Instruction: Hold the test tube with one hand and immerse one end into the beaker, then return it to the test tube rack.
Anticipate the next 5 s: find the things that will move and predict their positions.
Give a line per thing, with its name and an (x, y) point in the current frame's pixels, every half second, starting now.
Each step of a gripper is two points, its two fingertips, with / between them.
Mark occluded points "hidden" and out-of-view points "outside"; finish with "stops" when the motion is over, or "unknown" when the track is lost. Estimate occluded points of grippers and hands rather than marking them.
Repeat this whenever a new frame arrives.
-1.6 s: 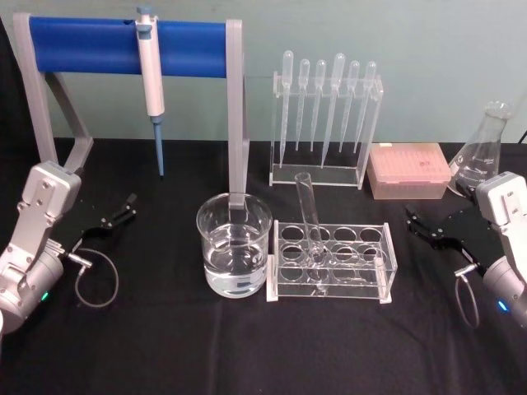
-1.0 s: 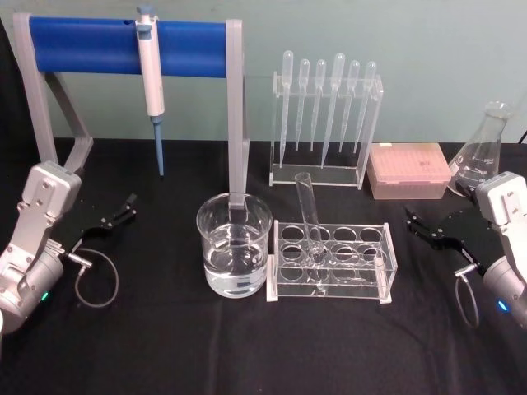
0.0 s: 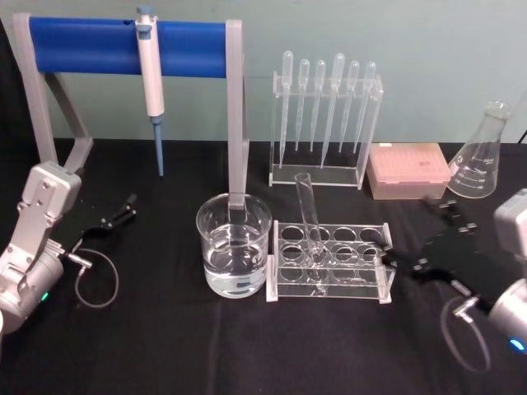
clear glass test tube: (312, 232) (312, 232) (312, 232) (315, 221) (319, 210) (325, 187) (327, 179) stops
robot's right gripper: (375, 242)/(420, 205) (296, 236)/(334, 196) (284, 222)/(320, 187) (285, 214)/(305, 194) (297, 191)/(306, 183) (309, 150)/(319, 142) stops

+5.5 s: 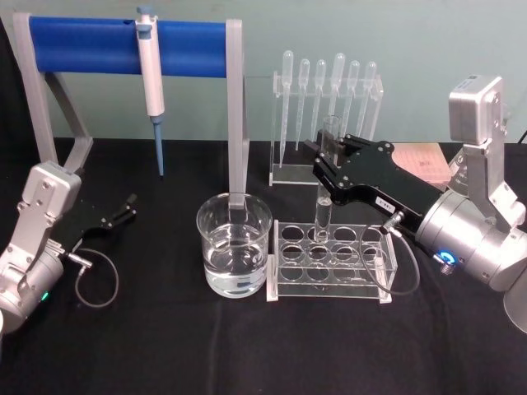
clear glass test tube: (327, 179) (327, 179) (327, 179) (327, 179) (327, 171) (330, 130) (332, 90) (304, 96) (254, 134) (239, 178) (235, 204)
robot's right gripper: (308, 151)/(318, 143) (308, 151)/(318, 143) (308, 151)/(318, 143) (308, 151)/(318, 143) (308, 151)/(318, 143) (308, 151)/(318, 143) (325, 81)/(337, 71) (252, 37)/(264, 26) (222, 103)/(233, 93) (217, 152)/(227, 143) (214, 180)/(223, 171)

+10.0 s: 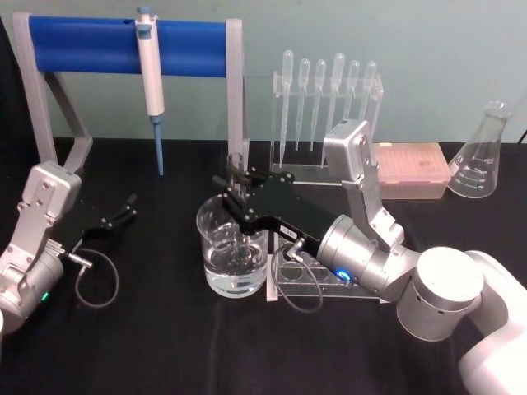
clear glass test tube: (239, 211) (239, 211) (239, 211) (239, 211) (239, 211) (239, 211) (239, 211) (239, 211) (239, 211) (239, 194) (272, 146)
robot's right gripper: (218, 185)/(227, 176) (218, 185)/(227, 176) (218, 185)/(227, 176) (218, 185)/(227, 176) (218, 185)/(227, 176) (218, 185)/(227, 176) (218, 185)/(227, 176) (218, 185)/(227, 176) (218, 185)/(227, 176) (219, 165)/(229, 156) (240, 106)/(251, 97)

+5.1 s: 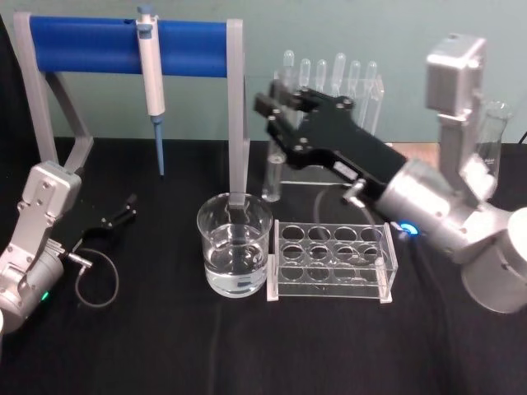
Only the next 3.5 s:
clear glass test tube: (279, 136) (332, 167) (327, 201) (321, 220) (316, 233) (310, 234) stops
robot's right gripper: (263, 104)/(274, 95) (319, 142)/(330, 134) (311, 172)/(322, 165) (303, 192)/(313, 184) (295, 210)/(304, 200) (299, 238)/(327, 210) (392, 219)/(445, 193) (416, 234)/(467, 215)

